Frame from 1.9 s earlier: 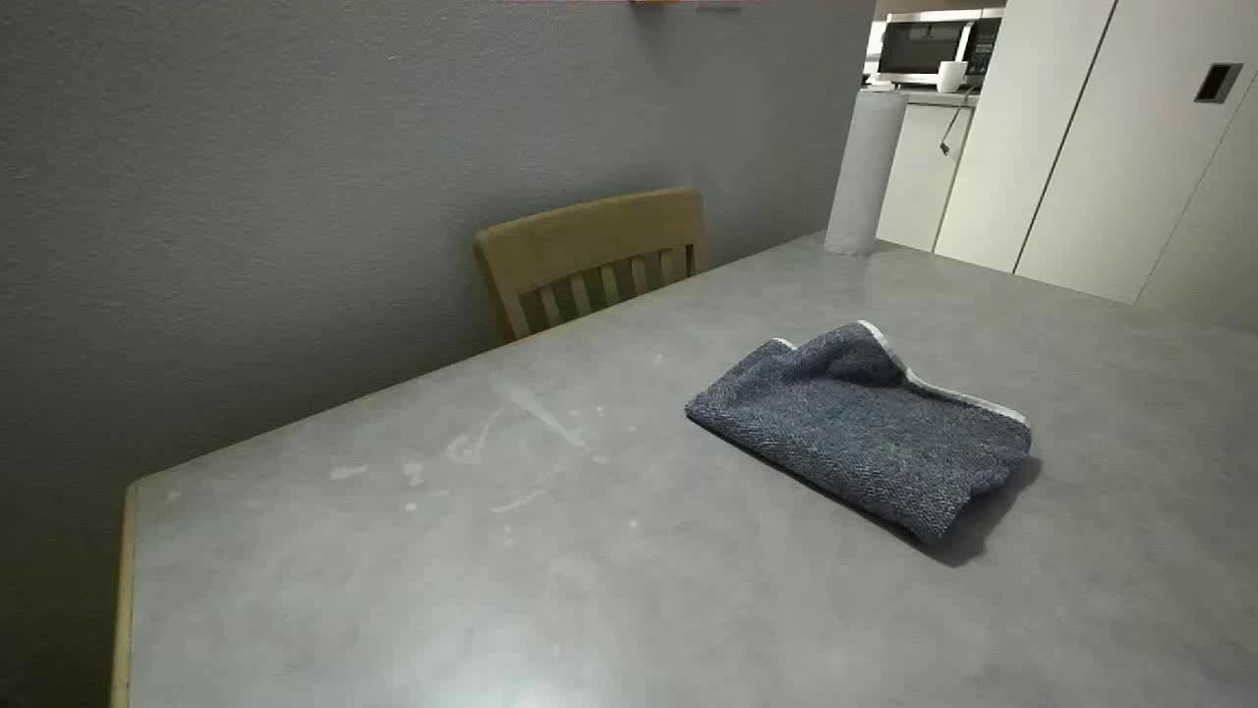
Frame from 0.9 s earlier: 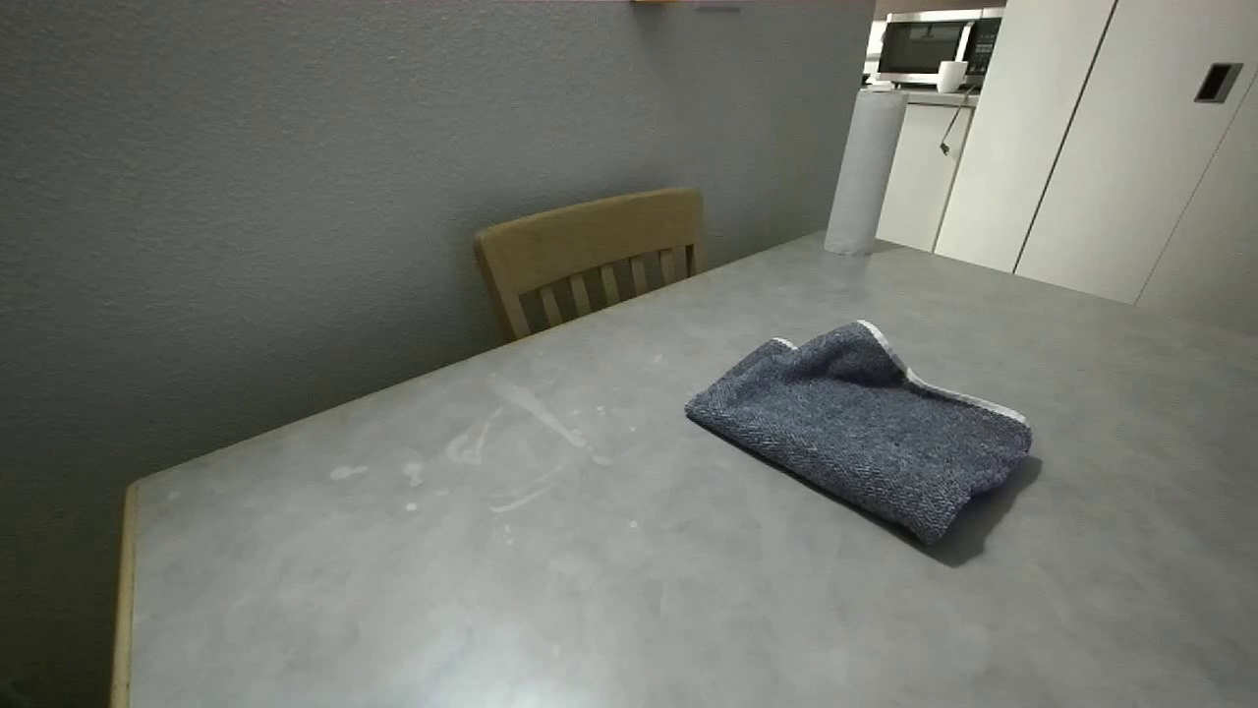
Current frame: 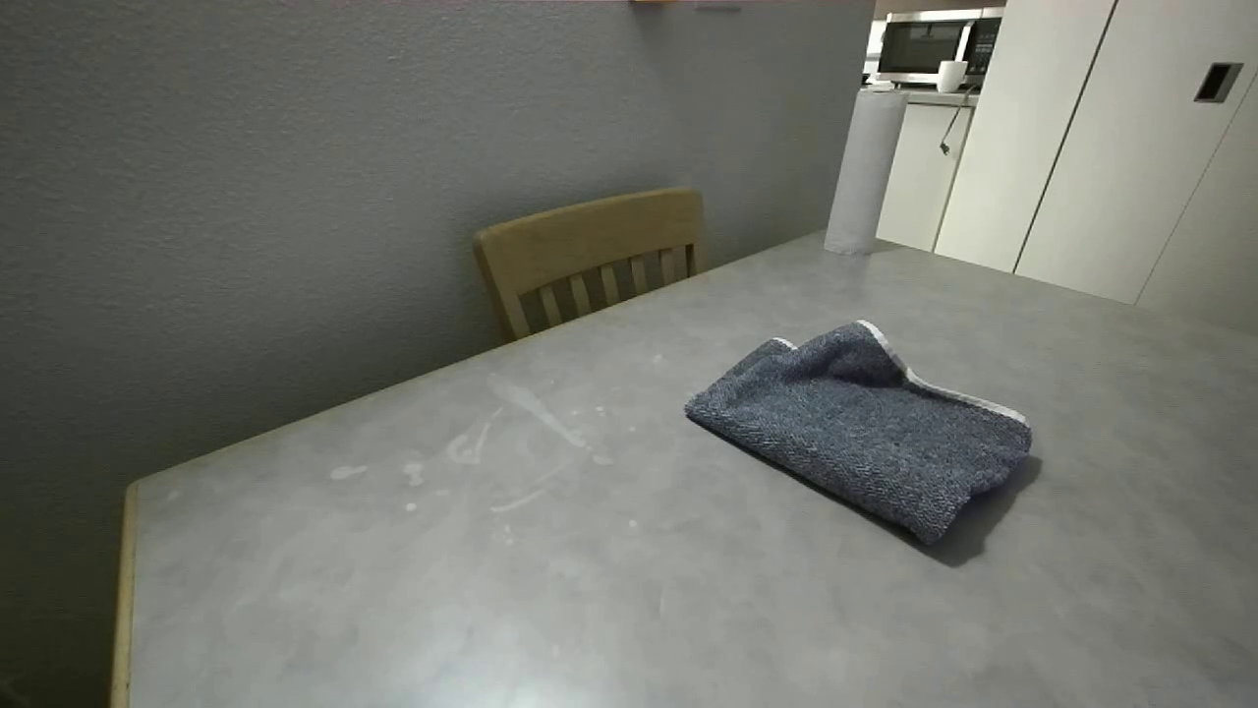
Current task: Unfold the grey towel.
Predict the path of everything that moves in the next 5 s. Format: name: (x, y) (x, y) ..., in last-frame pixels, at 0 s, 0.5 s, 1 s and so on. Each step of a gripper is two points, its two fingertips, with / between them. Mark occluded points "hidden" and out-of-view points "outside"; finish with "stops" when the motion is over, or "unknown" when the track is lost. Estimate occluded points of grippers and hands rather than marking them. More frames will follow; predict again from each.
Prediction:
gripper: outside (1167, 109)/(1206, 120) (1059, 227)/(1094, 243) (1027, 277)/(1069, 295) (1001, 288)/(1035, 313) (950, 298)/(972, 331) (918, 324)/(923, 358) (906, 321)/(908, 353) (893, 313)/(899, 348) (856, 298)/(868, 334) (828, 300)/(842, 335)

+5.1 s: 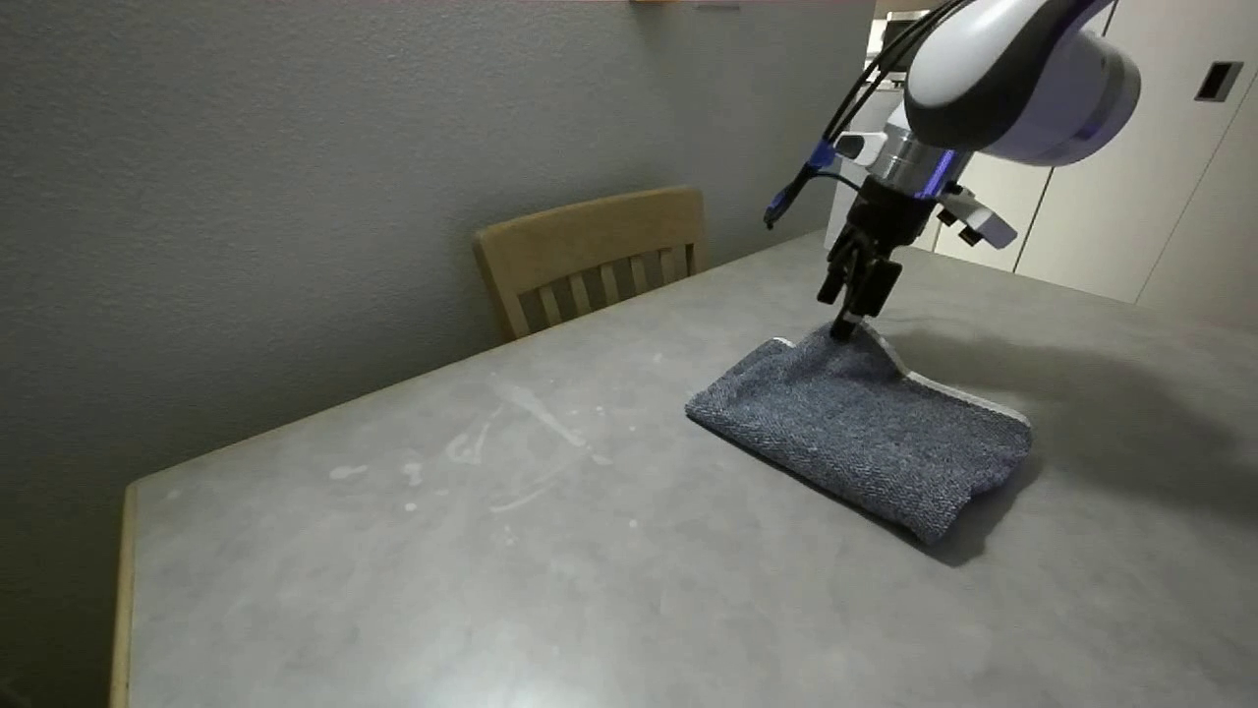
grey towel: (867, 429) (867, 429) (867, 429) (867, 429) (867, 429) (867, 429) (867, 428) (866, 426) (858, 414) (824, 387) (774, 380)
gripper: (824, 304)/(839, 337) (824, 324)/(841, 348) (853, 330)/(875, 341) (852, 329)/(873, 341) (841, 328)/(861, 342) (840, 338)/(860, 352) (842, 348)/(852, 355) (843, 348)/(844, 349) (840, 329)/(840, 329) (792, 259)/(792, 259) (715, 245)/(715, 244)

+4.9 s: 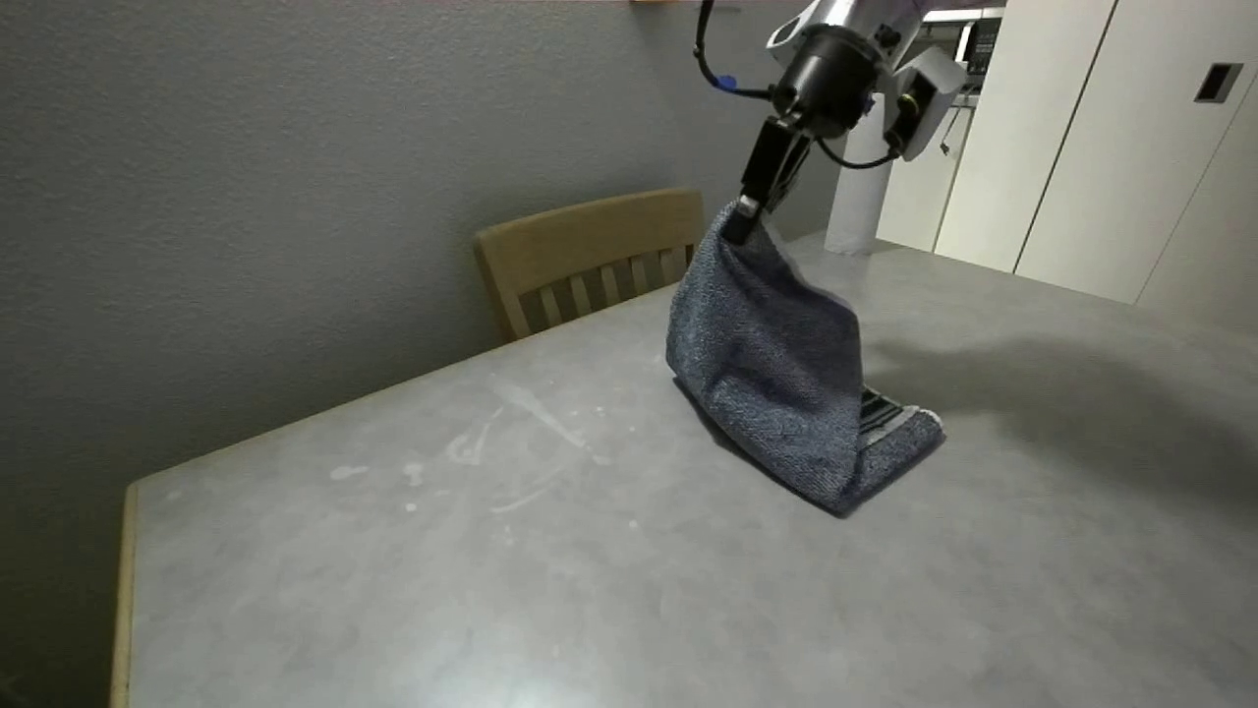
grey towel: (782, 380) (751, 381) (720, 397) (705, 414) (702, 426) (694, 434) (691, 440) (683, 447) (668, 454) stops
gripper: (734, 244)/(733, 243) (665, 242)/(664, 240) (624, 262)/(624, 259) (588, 309)/(587, 307) (581, 351)/(580, 350) (557, 373)/(555, 373) (555, 443)/(547, 444) (557, 458)/(527, 466) (549, 338)/(510, 331) (620, 264)/(595, 257) (670, 285)/(659, 287)

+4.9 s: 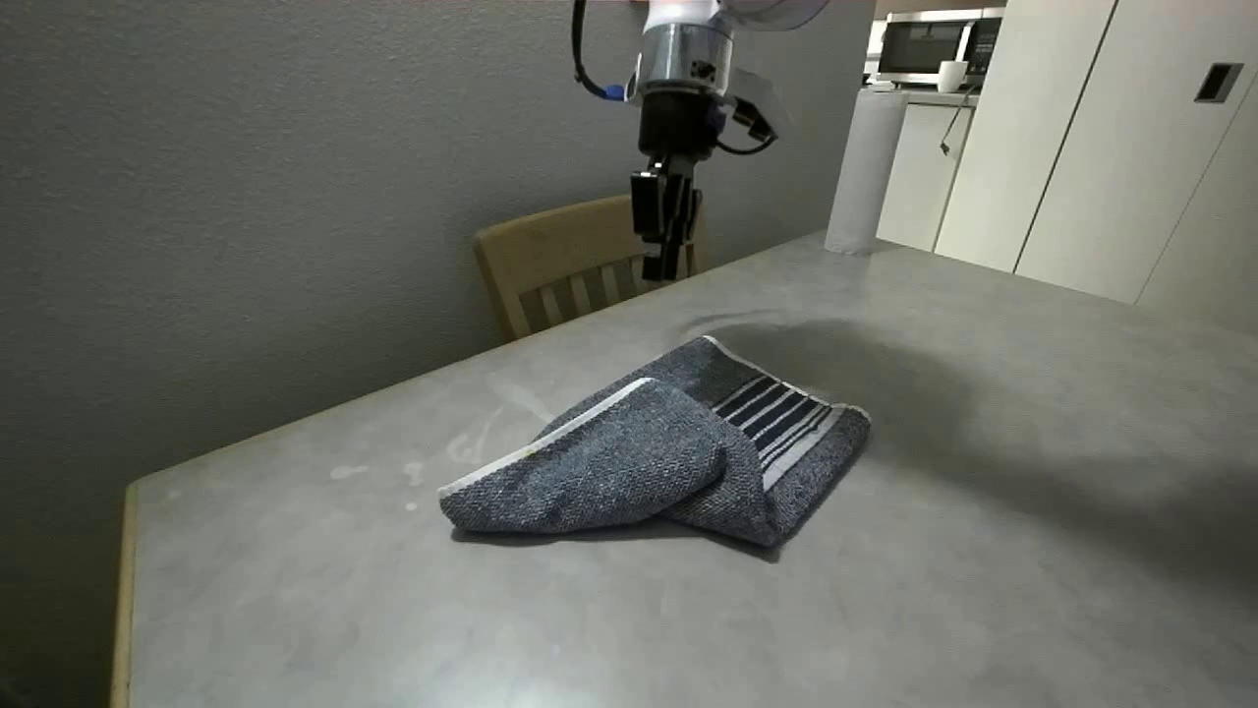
grey towel: (668, 454) (668, 454) (668, 454) (668, 454) (668, 454) (671, 452) (708, 415) (729, 401) (750, 387) (761, 380) (761, 380)
gripper: (666, 281)/(653, 282) (706, 311)/(706, 311) (720, 344)/(720, 344) (715, 358)/(715, 358) (718, 379)/(717, 379) (722, 382)/(722, 382) (759, 361)/(759, 362) (808, 340)/(807, 341) (809, 336)/(809, 336) (793, 338)/(792, 338) (761, 347)/(760, 347)

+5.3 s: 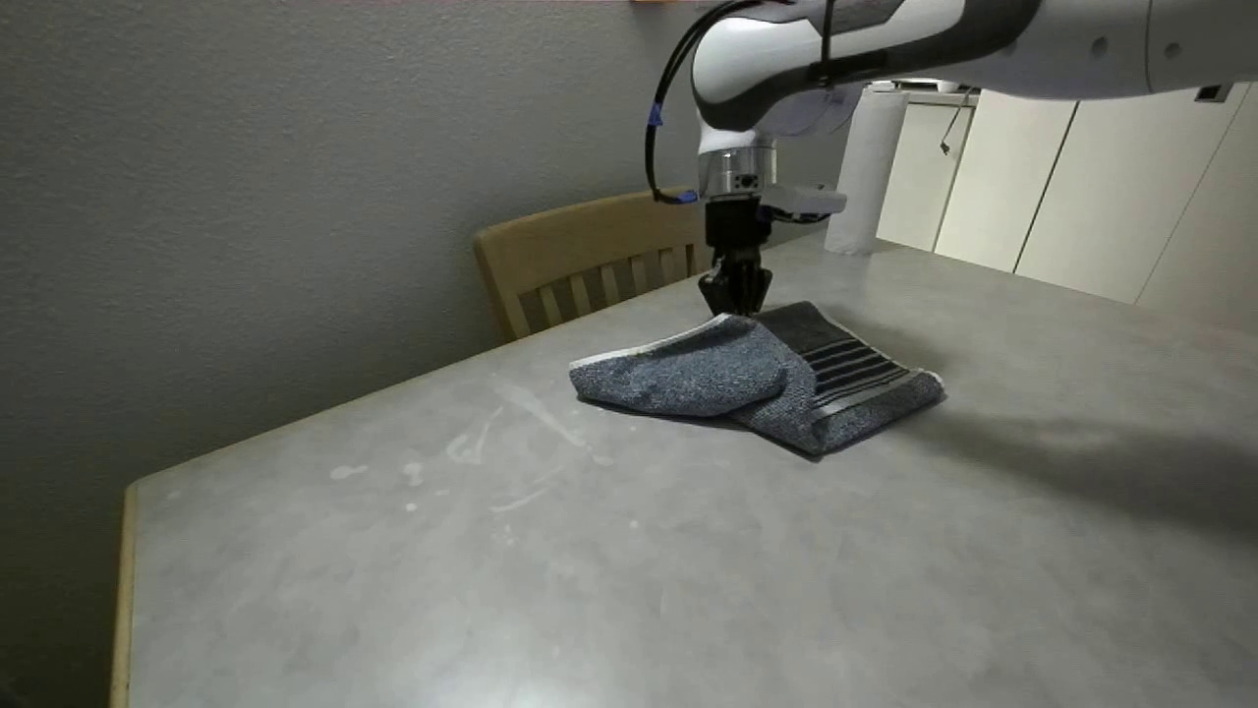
grey towel: (761, 380) (760, 380) (759, 381) (759, 381) (761, 381) (758, 390) (739, 403) stops
gripper: (739, 352)/(739, 352) (717, 363)/(717, 363) (720, 370)/(720, 370) (714, 370)/(714, 369) (712, 372)/(711, 372) (704, 389)/(704, 388) (700, 392)/(700, 391) (735, 354)/(735, 354) (759, 357)/(759, 357) (759, 390)/(758, 390) (742, 389)/(742, 389)

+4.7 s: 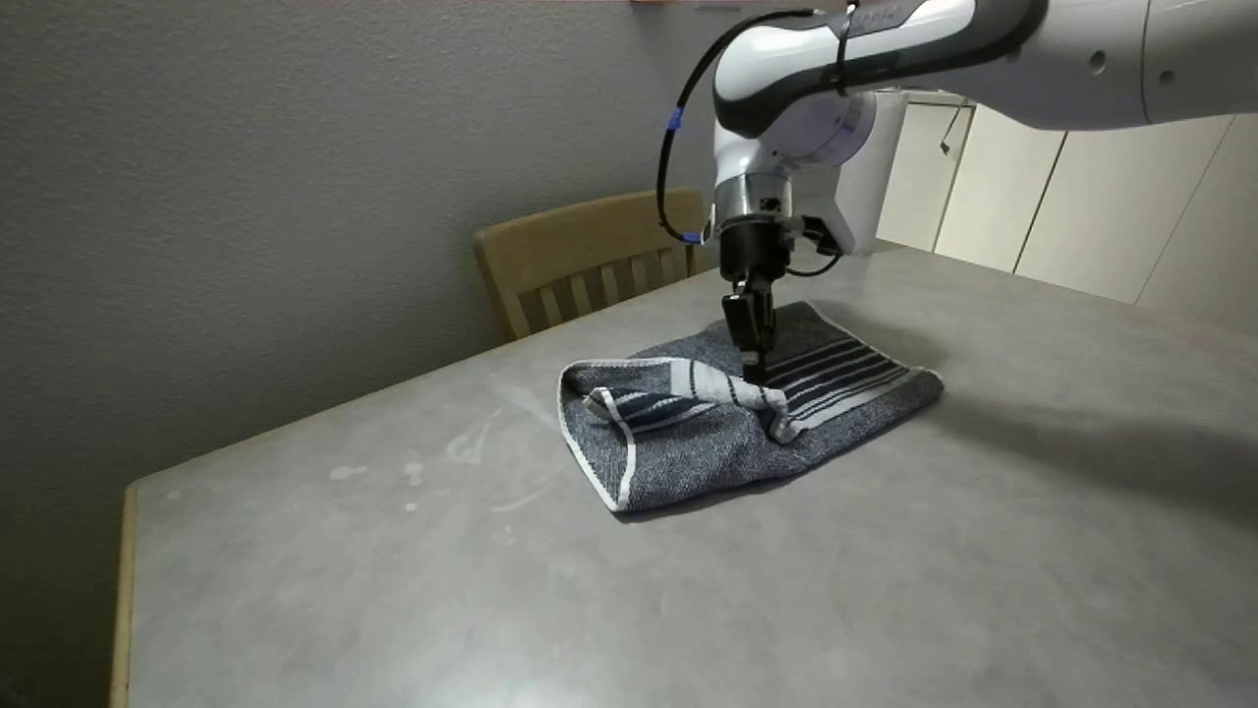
gripper: (756, 390)/(756, 390) (731, 384)/(730, 384) (739, 378)/(738, 378) (753, 381)/(750, 379) (772, 388)/(753, 381) (774, 380)/(745, 369) (773, 380)/(744, 369) (764, 379)/(735, 369) (760, 378)/(731, 368) (757, 377)/(727, 365) (744, 374)/(715, 360)

